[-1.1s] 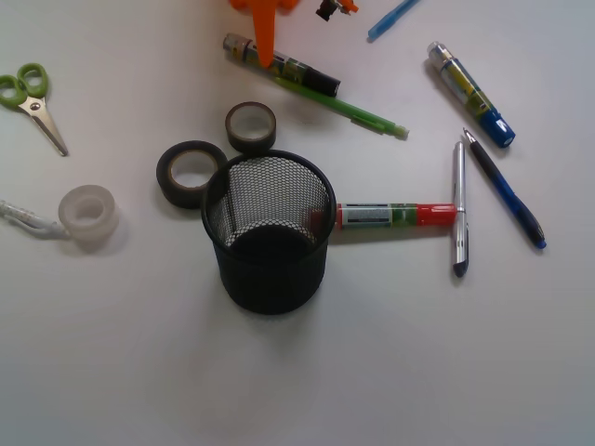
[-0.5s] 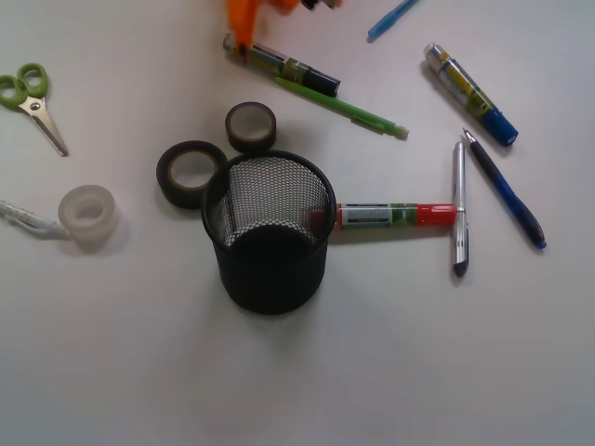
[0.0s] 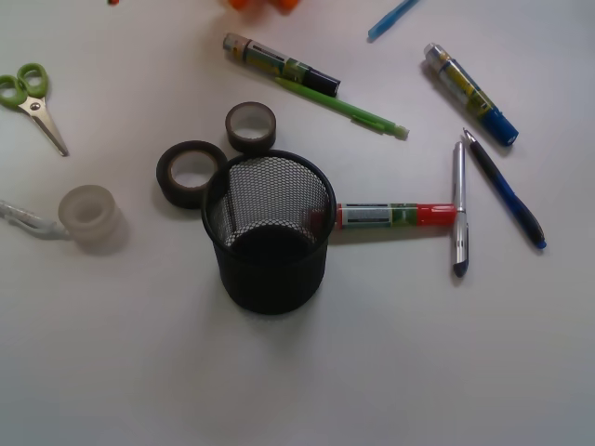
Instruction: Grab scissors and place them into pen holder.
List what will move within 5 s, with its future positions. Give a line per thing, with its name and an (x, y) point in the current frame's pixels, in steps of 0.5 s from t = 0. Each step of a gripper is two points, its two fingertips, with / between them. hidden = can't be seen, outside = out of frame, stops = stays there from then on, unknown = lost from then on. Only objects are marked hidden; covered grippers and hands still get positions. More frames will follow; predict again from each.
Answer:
green-handled scissors: (32, 100) (32, 100) (32, 100) (32, 100) (32, 100) (32, 100) (33, 103) (22, 82) (52, 43) (226, 32) (221, 134)
orange gripper: (113, 3)/(115, 1) outside outside (4, 82)/(33, 74) (5, 85)/(34, 80) (9, 86)/(33, 81) (15, 91)/(32, 86) outside outside outside (189, 120)/(220, 129)

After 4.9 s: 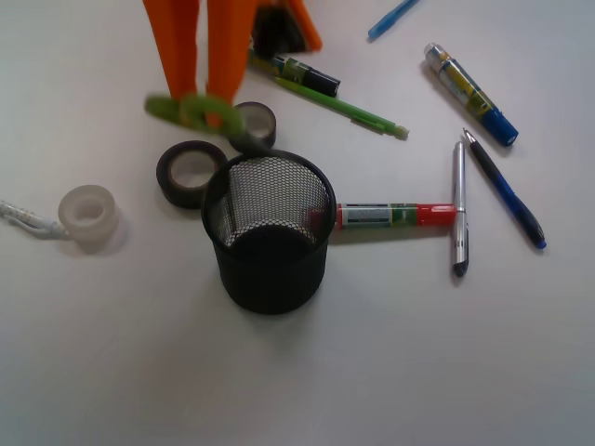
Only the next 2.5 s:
green-handled scissors: (214, 123) (251, 178) (288, 234) stops
orange gripper: (187, 119)/(215, 127) (196, 125)/(240, 135) (205, 130)/(266, 142) outside outside (270, 63)/(271, 68)

